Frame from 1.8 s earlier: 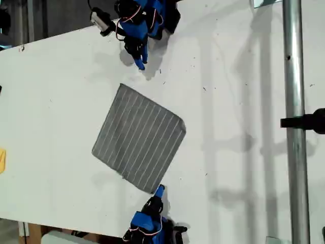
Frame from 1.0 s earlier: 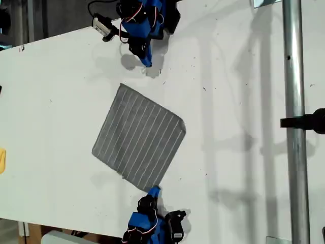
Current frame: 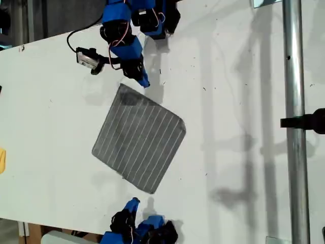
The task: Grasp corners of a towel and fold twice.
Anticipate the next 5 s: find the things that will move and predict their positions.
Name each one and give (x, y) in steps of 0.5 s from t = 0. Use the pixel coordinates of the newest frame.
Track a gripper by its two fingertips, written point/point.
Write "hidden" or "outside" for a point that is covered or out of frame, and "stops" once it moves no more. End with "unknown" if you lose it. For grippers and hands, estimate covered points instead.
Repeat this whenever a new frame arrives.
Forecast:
robot's left gripper: (136, 195)/(136, 195) (128, 188)/(128, 188) (128, 187)/(128, 187) (129, 188)/(129, 188) (131, 188)/(131, 188) (132, 189)/(132, 189) (133, 185)/(133, 185) (134, 179)/(129, 191) (146, 183)/(142, 195) (148, 185)/(146, 196) (152, 183)/(151, 187)
robot's right gripper: (145, 83)/(145, 83) (147, 105)/(147, 108) (158, 109)/(161, 121) (168, 117)/(171, 129) (174, 117)/(178, 129) (172, 111)/(174, 114) (172, 110)/(172, 110) stops

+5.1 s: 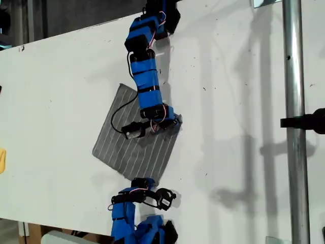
grey striped towel: (138, 137) (140, 135) (149, 133) (152, 131) (143, 131) (139, 130) (134, 129) (133, 128) stops
robot's left gripper: (152, 182)/(152, 183) (154, 173)/(154, 174) (180, 167)/(180, 167) (169, 166)/(169, 167) (135, 166)/(135, 166) (113, 162)/(113, 162) (121, 162)/(121, 163) (131, 162)/(131, 162) (129, 169)/(126, 178) (125, 186)/(125, 196) (149, 192)/(150, 197)
robot's right gripper: (173, 109)/(173, 109) (172, 106)/(173, 107) (183, 94)/(183, 94) (168, 96)/(168, 96) (140, 96)/(140, 96) (108, 89)/(108, 89) (127, 89)/(127, 89) (140, 88)/(140, 89) (137, 81)/(138, 88) (130, 59)/(129, 68) (151, 56)/(146, 69)

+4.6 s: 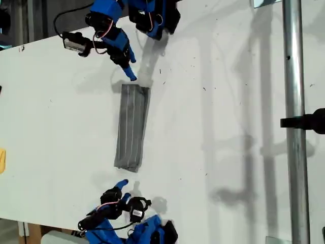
grey striped towel: (132, 128) (132, 128) (132, 128) (132, 128) (132, 128) (131, 134) (136, 116) (144, 93) (142, 102) (140, 112) (140, 117)
robot's left gripper: (129, 190)/(129, 200) (154, 192)/(154, 195) (167, 189)/(167, 189) (166, 188)/(166, 188) (166, 188)/(166, 188) (167, 189)/(167, 189) stops
robot's right gripper: (133, 60)/(131, 73) (151, 56)/(146, 69) (153, 54)/(148, 71) (146, 62)/(140, 80) (142, 80)/(138, 97) (135, 97)/(135, 102) (139, 80)/(139, 81) (141, 54)/(141, 55) (143, 87)/(143, 87) (135, 103)/(135, 104) (104, 115)/(104, 117)

